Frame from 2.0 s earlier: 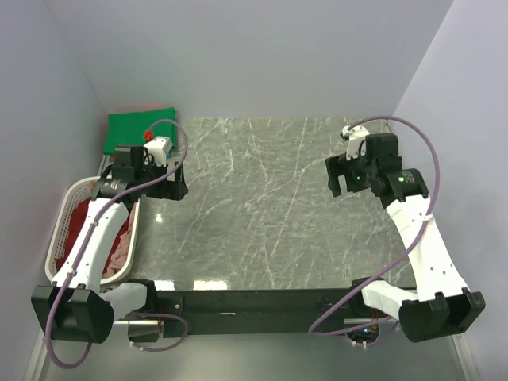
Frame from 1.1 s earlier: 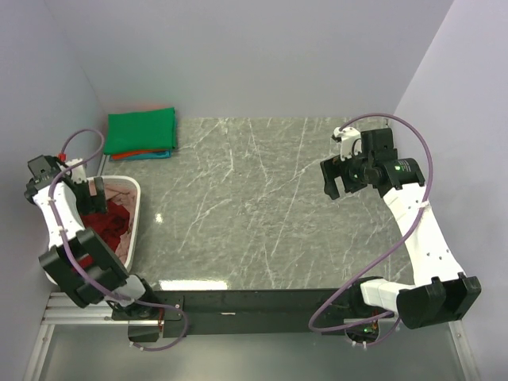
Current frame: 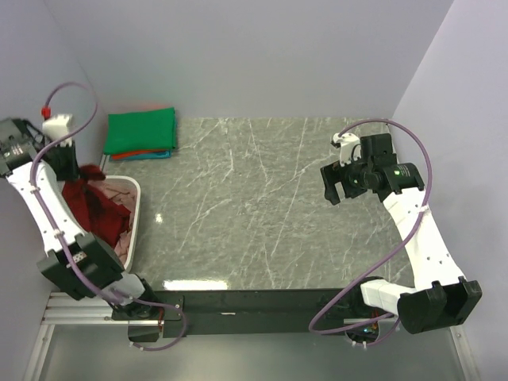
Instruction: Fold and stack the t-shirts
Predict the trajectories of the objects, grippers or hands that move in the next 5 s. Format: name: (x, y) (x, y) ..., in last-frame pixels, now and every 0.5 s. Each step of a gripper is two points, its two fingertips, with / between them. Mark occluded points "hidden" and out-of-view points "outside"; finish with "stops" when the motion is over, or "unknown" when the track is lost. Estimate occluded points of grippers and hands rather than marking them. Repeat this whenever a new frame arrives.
red t-shirt: (89, 216) (147, 145) (258, 133) (274, 157) (255, 185) (254, 186) (254, 186) (251, 174) stops
robot's left gripper: (82, 174)/(82, 174) (180, 79)/(180, 79) (244, 44)/(244, 44) (256, 115)/(259, 118) (189, 160)/(203, 164) (215, 198)/(229, 208) (203, 215)/(216, 222) (188, 178)/(189, 178) (218, 160)/(229, 169) (262, 188)/(271, 198) (276, 195)/(285, 205)
robot's right gripper: (326, 196)/(349, 185) (329, 193)/(353, 184) (340, 187)/(365, 183) (340, 188)/(365, 183) (331, 195)/(352, 191) (320, 163)/(339, 160) (319, 170)/(327, 169) (343, 183)/(343, 183) (336, 185)/(345, 185) (322, 179)/(332, 180) (323, 178)/(323, 178)

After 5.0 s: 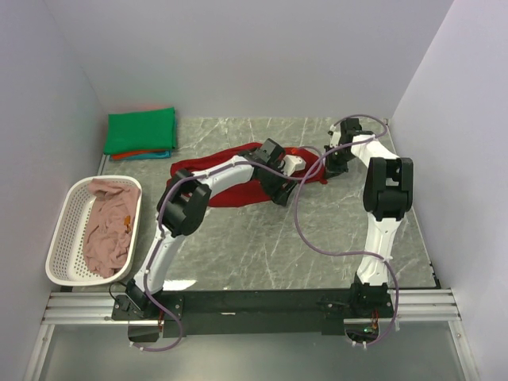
red t-shirt: (248, 175) (248, 179) (251, 185) (251, 185) (251, 185) (256, 176) (251, 143) (250, 147) (277, 158) (270, 73) (274, 105)
robot's left gripper: (276, 195)/(285, 205) (255, 217)/(255, 217) (209, 221)/(211, 224) (243, 222)/(250, 236) (255, 222)/(256, 225) (215, 176)/(215, 176) (142, 95)/(142, 95) (90, 74)/(90, 74) (152, 77)/(152, 77) (150, 11)/(150, 11) (174, 107)/(174, 107)
robot's right gripper: (323, 178)/(323, 178) (328, 184)/(328, 184) (339, 198)/(339, 198) (339, 194)/(339, 194) (339, 193)/(339, 193) (352, 178)/(352, 178) (379, 123)/(379, 123) (423, 101)/(423, 101) (402, 83)/(402, 83) (411, 36)/(411, 36) (377, 104)/(377, 104)

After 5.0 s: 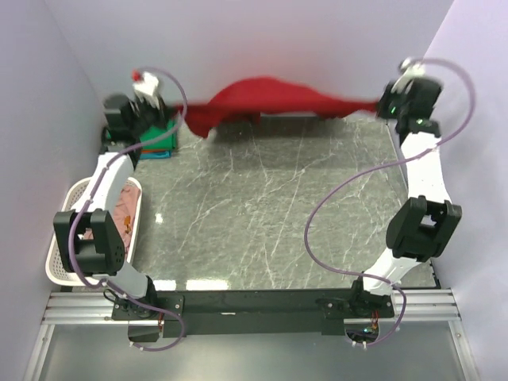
red t-shirt: (274, 102) (269, 152) (266, 166) (272, 184) (273, 186) (271, 189) (270, 189) (268, 189) stops
robot's left gripper: (174, 107)/(174, 107) (176, 132)/(176, 132) (170, 199)/(171, 202) (171, 208)/(175, 216) (197, 209)/(201, 213) (188, 213)/(193, 219) (217, 237)/(219, 247) (220, 257)/(220, 270) (220, 262)/(220, 262) (200, 270)/(200, 270) (238, 250)/(238, 268)
robot's right gripper: (377, 105)/(377, 105) (369, 131)/(369, 131) (368, 185)/(368, 185) (363, 199)/(377, 190) (351, 206)/(359, 203) (356, 217)/(365, 212) (356, 214)/(363, 211) (362, 238)/(374, 233) (367, 243)/(367, 243) (375, 239)/(375, 239) (374, 239)/(374, 239)

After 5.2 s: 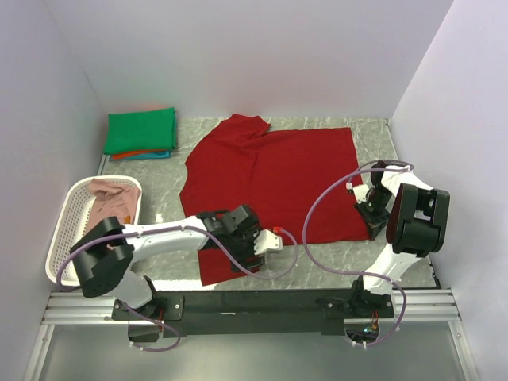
red t-shirt: (267, 191) (267, 191) (267, 193) (269, 200) (270, 202) (268, 209) (264, 218) (262, 222) (259, 226) stops
robot's left gripper: (248, 252)/(249, 271) (251, 266)/(251, 266) (233, 261)/(233, 261) (230, 268)/(228, 278) (205, 227)/(209, 232) (195, 237)/(196, 240) (203, 213)/(207, 217) (200, 223)/(202, 225) (199, 196)/(206, 200) (206, 152)/(215, 155) (200, 162)/(209, 164)
robot's right gripper: (372, 238)/(372, 238) (371, 236)/(371, 236) (374, 234)/(374, 234) (371, 248)/(382, 242) (352, 217)/(357, 215) (357, 243)/(361, 240) (349, 198)/(353, 196) (344, 210)/(347, 209) (343, 188)/(350, 186) (347, 167)/(354, 165) (347, 163)/(354, 162)

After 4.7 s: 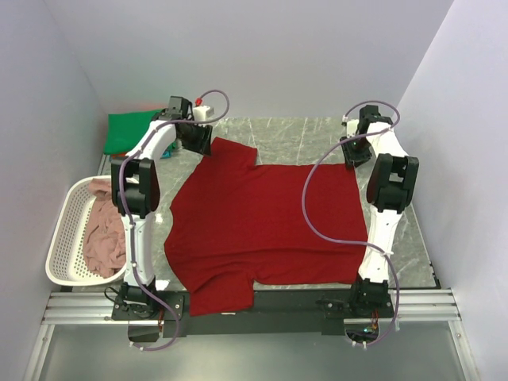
robot's left gripper: (203, 153)/(212, 155) (199, 162)/(209, 164) (196, 162)/(206, 164) (196, 162)/(206, 164) (197, 155)/(208, 156) (200, 152)/(209, 153) (207, 158)/(213, 160) (207, 153)/(207, 153) (201, 142)/(201, 142) (197, 147)/(197, 147) (192, 162)/(192, 162)
robot's right gripper: (346, 168)/(354, 167) (346, 162)/(351, 162) (343, 164)/(351, 164) (348, 164)/(353, 165) (350, 165)/(350, 165) (350, 164)/(350, 164) (351, 163)/(351, 163) (352, 160)/(352, 160) (354, 148)/(354, 148) (356, 150)/(356, 150) (359, 161)/(359, 161)

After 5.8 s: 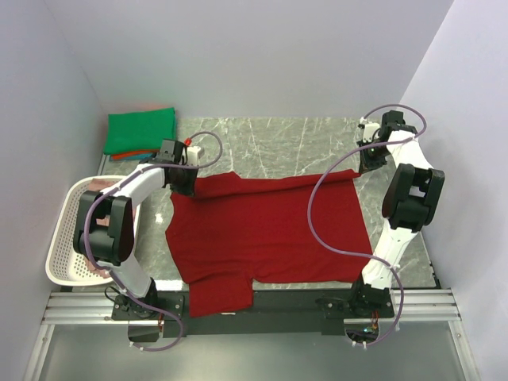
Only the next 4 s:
robot's left gripper: (194, 195)/(194, 195) (191, 189)/(191, 189) (190, 203)/(190, 203) (190, 206)/(190, 206) (190, 206)/(190, 206) (175, 182)/(182, 182) (179, 178)/(184, 178) (195, 182)/(201, 183) (192, 186)/(199, 188)
robot's right gripper: (360, 172)/(360, 172) (360, 174)/(360, 174) (359, 186)/(359, 186) (359, 190)/(359, 190) (359, 198)/(359, 198) (362, 166)/(369, 165) (354, 175)/(361, 175) (353, 176)/(360, 177) (350, 180)/(357, 180)

